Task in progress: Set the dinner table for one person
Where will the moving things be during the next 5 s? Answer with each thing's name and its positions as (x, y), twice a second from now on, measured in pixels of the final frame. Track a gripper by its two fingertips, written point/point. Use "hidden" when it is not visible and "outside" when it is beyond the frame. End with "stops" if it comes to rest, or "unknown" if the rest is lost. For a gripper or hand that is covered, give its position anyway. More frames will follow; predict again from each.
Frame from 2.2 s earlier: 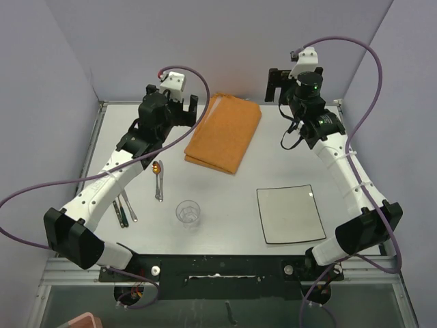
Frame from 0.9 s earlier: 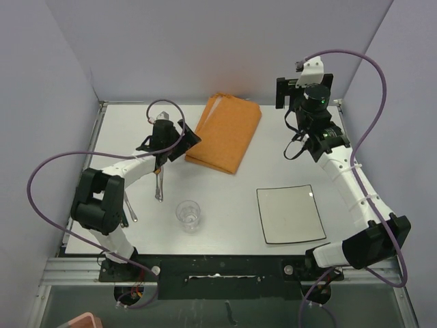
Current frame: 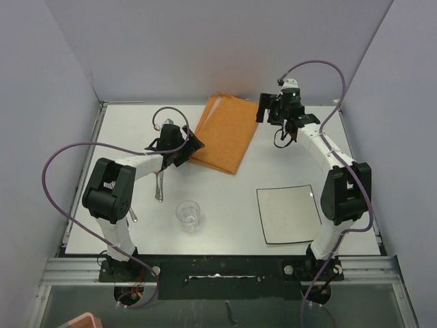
orange cloth placemat: (224, 133) (224, 133) (224, 133) (217, 136) (205, 142) (193, 147) (205, 144) (212, 141) (212, 141) (215, 144) (219, 148)
spoon with gold bowl: (157, 178) (157, 178) (157, 178) (154, 180) (148, 182) (142, 184) stops
robot's left gripper: (188, 157)/(203, 145) (195, 141)/(208, 134) (194, 136)/(206, 132) (185, 124)/(201, 121) (181, 120)/(197, 116) (176, 123)/(192, 119) (173, 144)/(190, 139) (183, 159)/(184, 158) (187, 154)/(187, 154) (189, 153)/(189, 152) (189, 147)/(190, 146)
robot's right gripper: (257, 115)/(280, 116) (253, 120)/(254, 120) (242, 133)/(243, 133) (240, 138)/(241, 138) (218, 156)/(219, 156) (205, 153)/(206, 153) (225, 141)/(226, 141) (229, 129)/(230, 129) (250, 124)/(251, 124) (246, 137)/(248, 137) (258, 155)/(259, 155)

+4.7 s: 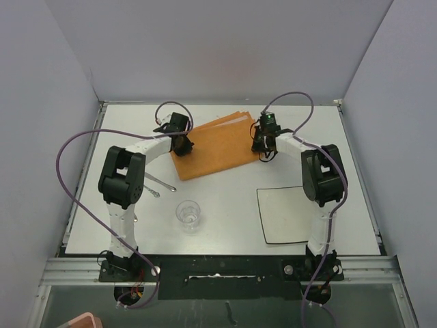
robot's left gripper: (189, 152)/(189, 151) (185, 141)/(194, 137) (180, 142)/(190, 139) (173, 146)/(184, 144) (169, 136)/(179, 133) (171, 140)/(181, 138) (170, 140)/(180, 137) (172, 141)/(181, 138) (174, 143)/(183, 140) (175, 143)/(181, 141) (177, 141)/(178, 141)
robot's right gripper: (254, 150)/(255, 150) (257, 147)/(262, 148) (248, 128)/(264, 130) (249, 136)/(265, 138) (252, 136)/(267, 138) (256, 116)/(271, 119) (249, 124)/(263, 127) (249, 125)/(262, 128) (253, 128)/(254, 129) stops

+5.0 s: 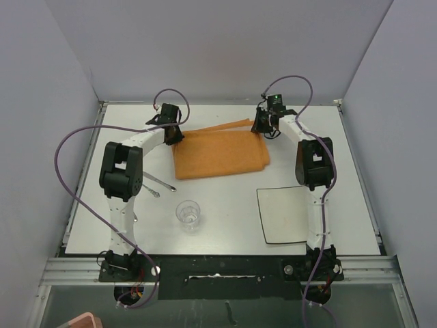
orange cloth placemat: (221, 151) (221, 151) (223, 145) (225, 139) (226, 140) (227, 140) (229, 150) (225, 160) (225, 154) (229, 143) (231, 137)
clear drinking glass: (188, 214) (188, 214) (188, 214) (188, 214) (188, 214) (188, 214) (188, 214) (186, 216) (184, 215) (182, 207) (178, 200)
robot's left gripper: (177, 141)/(178, 141) (181, 136)/(181, 135) (186, 131)/(187, 131) (189, 116)/(190, 116) (198, 89)/(199, 89) (188, 94)/(189, 95) (170, 109)/(171, 110) (189, 116)/(190, 116) (191, 103)/(192, 104) (187, 94)/(188, 95) (190, 96)/(192, 96)
robot's right gripper: (252, 131)/(254, 131) (255, 130)/(257, 130) (260, 124)/(262, 124) (262, 115)/(264, 115) (267, 90)/(270, 89) (277, 99)/(280, 98) (297, 108)/(301, 107) (272, 113)/(275, 112) (276, 107)/(279, 106) (288, 95)/(291, 94) (287, 96)/(290, 96)

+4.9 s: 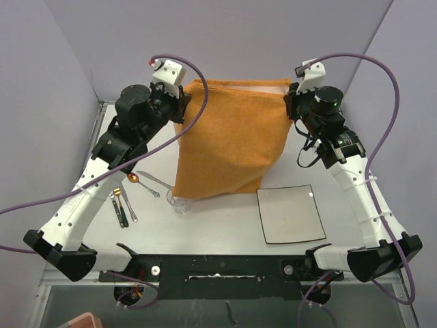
orange cloth placemat: (231, 137) (230, 137) (234, 133) (239, 128) (231, 135) (220, 142) (217, 146) (218, 153) (219, 156) (221, 153) (222, 149)
robot's left gripper: (188, 95)/(190, 95) (192, 99)/(194, 100) (190, 89)/(192, 90) (191, 99)/(193, 100) (177, 103)/(178, 104) (162, 119)/(163, 120) (158, 130)/(160, 130) (152, 148)/(153, 148) (154, 149)/(156, 149) (157, 140)/(159, 140) (171, 115)/(172, 115)
robot's right gripper: (287, 96)/(290, 95) (286, 97)/(289, 96) (289, 90)/(293, 89) (292, 94)/(295, 93) (283, 106)/(286, 105) (277, 108)/(280, 107) (273, 112)/(277, 111) (276, 125)/(279, 124) (276, 128)/(279, 127) (275, 122)/(278, 121) (274, 111)/(277, 110)

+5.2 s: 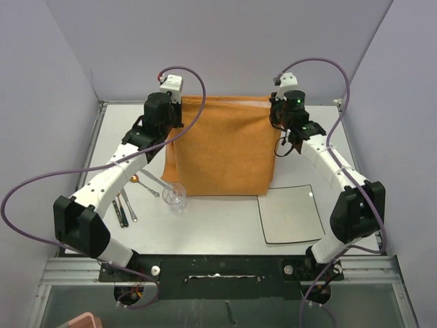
orange cloth placemat: (222, 148) (218, 130) (214, 130) (224, 137) (223, 140) (221, 142) (219, 143) (218, 140) (218, 142) (218, 145) (218, 146)
robot's left gripper: (177, 109)/(178, 110) (175, 85)/(176, 85) (175, 89)/(176, 89) (200, 107)/(202, 108) (194, 120)/(195, 121) (188, 116)/(190, 116) (179, 100)/(180, 101) (179, 93)/(181, 93) (165, 89)/(182, 92) (187, 105)/(189, 105) (187, 139)/(200, 144)
robot's right gripper: (274, 109)/(277, 108) (268, 90)/(271, 89) (258, 100)/(261, 99) (268, 100)/(270, 99) (287, 115)/(290, 114) (283, 111)/(286, 110) (263, 110)/(266, 109) (261, 97)/(263, 97) (249, 105)/(271, 101) (247, 108)/(273, 100) (250, 149)/(273, 144)

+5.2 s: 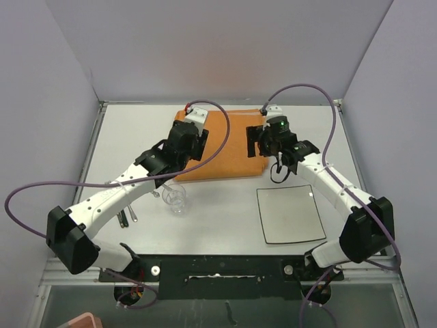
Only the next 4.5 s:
robot's left gripper: (184, 139)/(198, 144) (177, 148)/(187, 149) (179, 165)/(188, 166) (175, 167)/(184, 167) (174, 168)/(180, 168) (178, 171)/(179, 171) (184, 183)/(185, 183) (185, 182)/(186, 183) (183, 174)/(184, 174) (171, 156)/(176, 156)
robot's right gripper: (249, 148)/(272, 144) (255, 151)/(278, 152) (255, 155)/(277, 157) (252, 162)/(272, 164) (257, 166)/(259, 166) (259, 164)/(260, 164) (264, 162)/(265, 162) (263, 159)/(265, 159) (254, 143)/(255, 143) (264, 152)/(266, 152)

